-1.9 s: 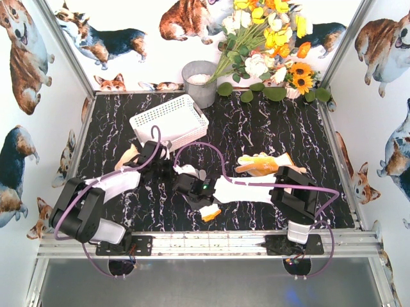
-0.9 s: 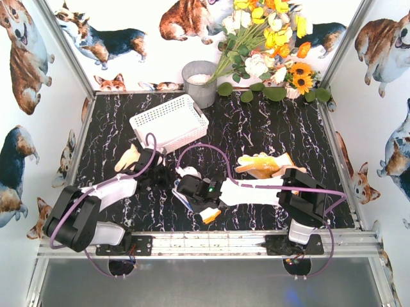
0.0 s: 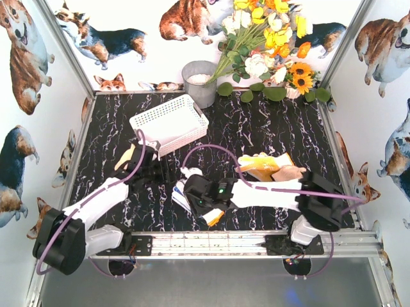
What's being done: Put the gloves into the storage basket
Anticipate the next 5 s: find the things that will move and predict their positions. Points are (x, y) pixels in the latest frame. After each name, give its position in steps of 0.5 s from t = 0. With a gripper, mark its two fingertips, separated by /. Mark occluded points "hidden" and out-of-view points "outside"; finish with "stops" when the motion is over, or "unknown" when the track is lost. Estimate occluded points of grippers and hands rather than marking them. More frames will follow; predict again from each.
robot's left gripper: (168, 180)/(175, 179) (176, 181)/(181, 180) (179, 181)/(181, 180) (179, 183)/(180, 183) (177, 181)/(177, 181) (173, 187)/(173, 187) (173, 178)/(178, 177) (181, 178)/(184, 177) (184, 177)/(184, 177) (179, 178)/(179, 178) (178, 178)/(181, 178)
robot's right gripper: (193, 212)/(199, 209) (209, 207)/(215, 206) (210, 213)/(213, 213) stops

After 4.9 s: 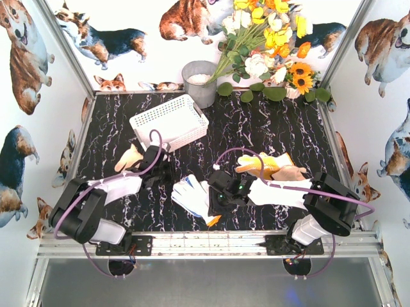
white and blue glove with orange cuff: (195, 199) (195, 199) (195, 199) (195, 199) (193, 200) (195, 201) (198, 202) (199, 202) (204, 204) (203, 204) (206, 199)
robot's left gripper: (178, 180)/(180, 180) (185, 175)/(188, 175) (191, 174)/(193, 174) (191, 175)/(191, 175) (184, 179)/(184, 179) (180, 175)/(186, 176) (186, 182)/(195, 182) (188, 193)/(194, 192) (203, 203)/(205, 202) (205, 204)/(206, 204) (197, 189)/(208, 187)
robot's right gripper: (209, 214)/(213, 214) (209, 214)/(213, 214) (209, 214)/(213, 214) (209, 214)/(213, 214) (207, 214)/(211, 214) (209, 213)/(216, 212) (220, 208)/(229, 207) (213, 201)/(220, 202) (210, 201)/(216, 203) (209, 212)/(212, 213) (212, 208)/(213, 209)

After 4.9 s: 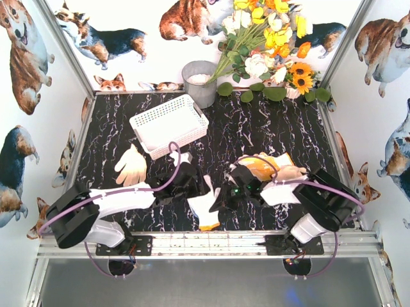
white and blue glove with orange cuff: (204, 201) (220, 189) (220, 189) (220, 189) (221, 189) (220, 189) (220, 188) (215, 183) (207, 175) (188, 147) (178, 126)
robot's left gripper: (199, 191)/(209, 189) (184, 190)/(196, 185) (202, 195)/(212, 191) (211, 195)/(218, 192) (211, 191)/(216, 188) (212, 190)/(213, 189) (211, 188)/(211, 188) (208, 180)/(208, 180) (204, 164)/(204, 164) (189, 134)/(189, 134) (183, 115)/(183, 115)
robot's right gripper: (212, 210)/(212, 211) (225, 201)/(225, 201) (225, 201)/(226, 201) (226, 201)/(226, 201) (226, 201)/(226, 201) (225, 201)/(226, 201) (225, 198)/(226, 198) (222, 191)/(222, 192) (214, 179)/(215, 179) (190, 147)/(191, 148) (180, 124)/(181, 124)

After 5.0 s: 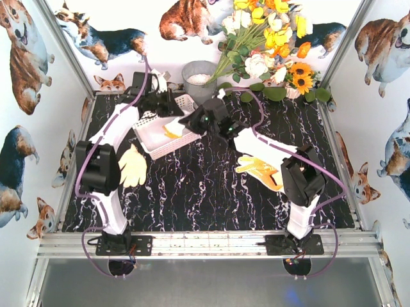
white and blue glove with orange cuff: (177, 125) (189, 110) (192, 109) (180, 118) (170, 126) (168, 130) (167, 132) (167, 133) (174, 133) (186, 138) (192, 148)
white perforated storage basket: (169, 126) (169, 126) (169, 126) (169, 126) (169, 126) (168, 125) (168, 126) (168, 126) (171, 131) (185, 140) (197, 145)
robot's left gripper: (184, 114)/(184, 114) (192, 99)/(192, 99) (195, 99)/(195, 99) (185, 110)/(185, 110) (175, 116)/(175, 116) (171, 121)/(171, 121) (159, 110)/(168, 110) (134, 103)/(148, 101) (146, 123)/(157, 119) (161, 144)/(170, 140) (172, 160)/(183, 156)
robot's right gripper: (181, 122)/(181, 122) (192, 108)/(192, 109) (193, 109)/(193, 110) (181, 120)/(181, 120) (170, 125)/(171, 125) (166, 128)/(167, 128) (167, 133)/(167, 133) (168, 134)/(168, 134) (175, 136)/(175, 137) (193, 144)/(194, 144) (199, 159)/(200, 159)

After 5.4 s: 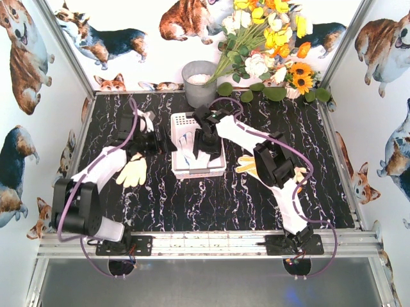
robot's left gripper: (162, 152)/(176, 149) (176, 145)/(186, 144) (197, 144)/(201, 143) (206, 145)/(208, 144) (205, 135)/(213, 134) (195, 143)/(207, 141) (193, 151)/(204, 150) (192, 143)/(209, 143) (157, 148)/(179, 144) (128, 165)/(147, 158) (136, 160)/(144, 158)
robot's right gripper: (198, 158)/(210, 159) (201, 145)/(213, 146) (233, 146)/(242, 148) (247, 152)/(257, 154) (253, 156)/(265, 159) (256, 167)/(268, 169) (256, 169)/(268, 171) (255, 169)/(268, 173) (254, 178)/(266, 181) (250, 180)/(261, 185) (249, 180)/(260, 185)

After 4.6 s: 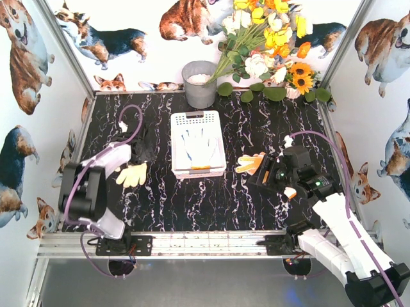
cream rubber glove: (131, 167) (132, 167) (135, 168) (149, 168) (167, 175) (177, 179) (187, 183) (198, 182) (208, 185) (211, 185) (214, 185)
robot's left gripper: (129, 166)/(148, 160) (138, 160)/(142, 158) (138, 160)/(138, 160) (154, 163)/(154, 163) (172, 172)/(172, 172) (178, 175)/(178, 175) (188, 182)/(188, 182) (202, 182)/(202, 182) (213, 185)/(213, 185) (213, 181)/(214, 181) (204, 170)/(214, 174)
robot's right gripper: (249, 180)/(261, 185) (249, 181)/(260, 186) (247, 189)/(258, 194) (236, 199)/(245, 203) (225, 190)/(232, 193) (217, 177)/(222, 179) (211, 162)/(217, 165) (216, 162)/(220, 163) (216, 170)/(222, 170) (220, 172)/(220, 172) (224, 173)/(224, 174)

